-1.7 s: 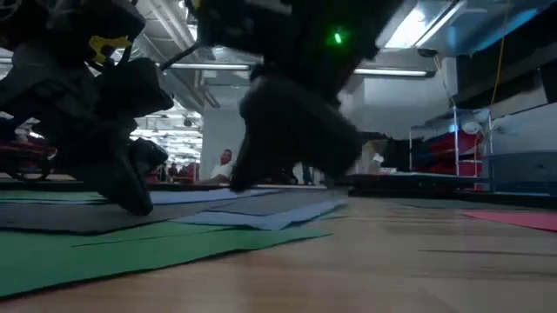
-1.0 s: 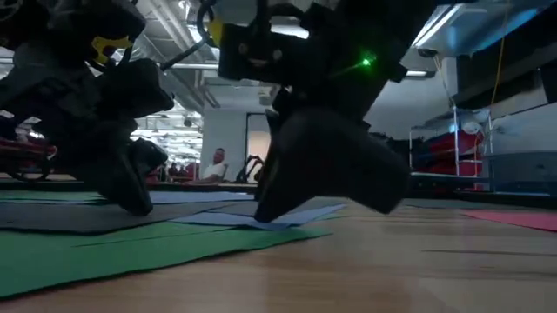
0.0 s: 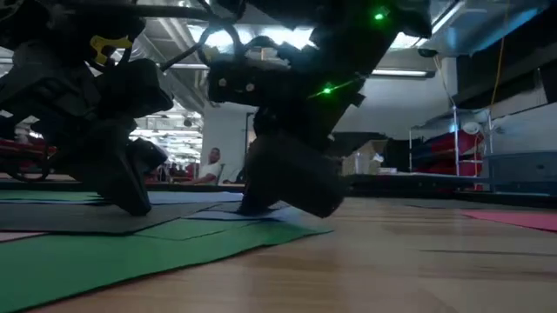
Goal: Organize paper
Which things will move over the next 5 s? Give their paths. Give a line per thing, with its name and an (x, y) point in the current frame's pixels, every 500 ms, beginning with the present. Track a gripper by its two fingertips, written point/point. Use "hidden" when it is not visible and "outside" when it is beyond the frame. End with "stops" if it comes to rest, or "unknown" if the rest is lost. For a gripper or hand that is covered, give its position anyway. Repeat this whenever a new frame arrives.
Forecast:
black paper sheet: (258, 204) (258, 203) (259, 201) (270, 183) (281, 164) (295, 146) (363, 151) (428, 161) (446, 164) (448, 163) (467, 175)
dark grey paper sheet: (87, 216) (84, 216) (82, 217) (75, 219) stops
left gripper: (139, 216)/(149, 210) (136, 216)/(146, 211) (133, 217)/(143, 211) (127, 217)/(137, 211) stops
right gripper: (245, 215)/(240, 209) (252, 211)/(248, 205) (259, 207)/(256, 201) (296, 155)/(293, 150) (329, 109)/(325, 105) (365, 74)/(360, 70) (447, 98)/(441, 95) (516, 121)/(511, 117) (542, 134)/(537, 130) (554, 148)/(549, 143) outside

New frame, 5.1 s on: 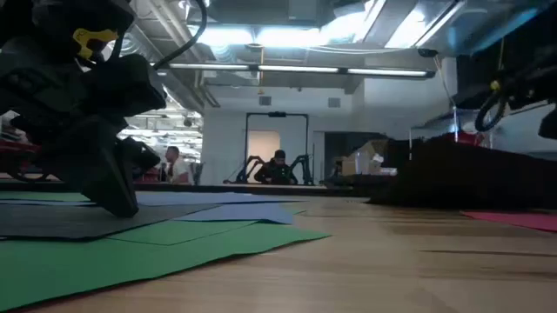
black paper sheet: (472, 178) (468, 188) (464, 199) (461, 207) (461, 207) (461, 207) (461, 207) (461, 207) (462, 207) stops
right gripper: outside outside outside (526, 168)/(521, 164) (481, 175)/(476, 172) (436, 182)/(431, 179) (397, 190)/(392, 187) (383, 200)/(379, 197) (375, 206)/(371, 203) (376, 206)/(372, 203) (381, 205)/(377, 203)

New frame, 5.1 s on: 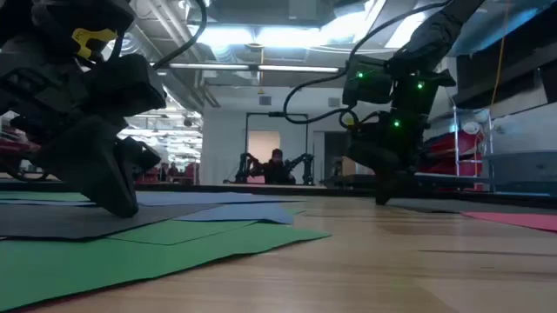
right gripper: (382, 205)/(378, 203) (391, 190)/(386, 188) (419, 212)/(414, 210) (425, 212)/(420, 210) (425, 209)/(421, 208) (425, 206)/(421, 205) (424, 205)/(420, 204) (422, 206)/(419, 204) (420, 206)/(417, 204) (472, 200)/(468, 198) (523, 194)/(519, 192)

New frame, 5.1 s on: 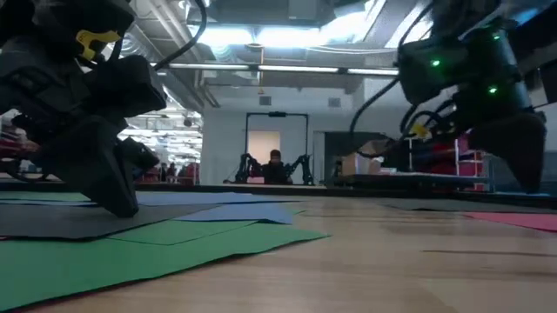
black paper sheet: (463, 205) (460, 205) (460, 205) (459, 205) (458, 205) (456, 205) (454, 205) (452, 204) stops
right gripper: (533, 193)/(529, 190) (555, 200)/(555, 197) (555, 205)/(555, 202) (555, 210)/(554, 206) (547, 213)/(543, 210) (544, 212)/(539, 210) (548, 213)/(543, 210) (552, 213)/(547, 210) (548, 213)/(543, 210) (538, 212)/(533, 210) (498, 206)/(493, 204)

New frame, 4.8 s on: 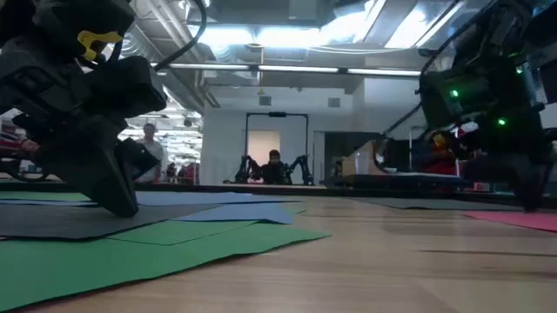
right gripper: (532, 212)/(527, 210) (446, 197)/(442, 195) (383, 190)/(379, 187) (359, 200)/(355, 197) (364, 200)/(361, 197) (370, 200)/(367, 197) (370, 199)/(366, 196) (365, 197)/(362, 195) (360, 195)/(357, 193) (359, 195)/(355, 192) (365, 195)/(362, 192)

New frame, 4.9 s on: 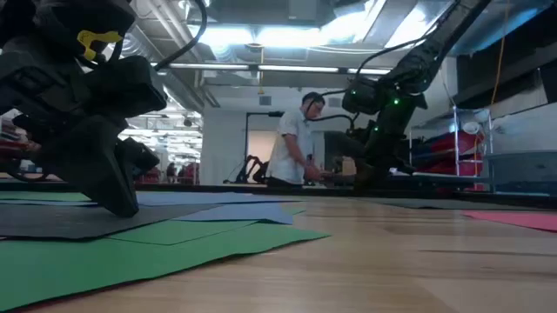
green paper sheet: (110, 262) (110, 262) (110, 262) (110, 262) (110, 262) (110, 262) (110, 262) (109, 261) (105, 255) (104, 250) (104, 250)
left gripper: (127, 217)/(137, 211) (127, 217)/(137, 211) (127, 217)/(137, 211) (127, 217)/(137, 211) (127, 217)/(137, 211) (127, 217)/(137, 211) (127, 217)/(137, 211) (125, 217)/(135, 211) (123, 210)/(133, 204) (140, 192)/(146, 188) (159, 184)/(164, 181)
right gripper: (359, 195)/(356, 192) (388, 195)/(384, 192) (416, 195)/(412, 192) (428, 198)/(424, 196) (435, 202)/(431, 200) (441, 204)/(437, 203) (444, 202)/(439, 199) (435, 194)/(430, 192) (409, 186)/(404, 183) (375, 182)/(370, 179) (337, 182)/(333, 178)

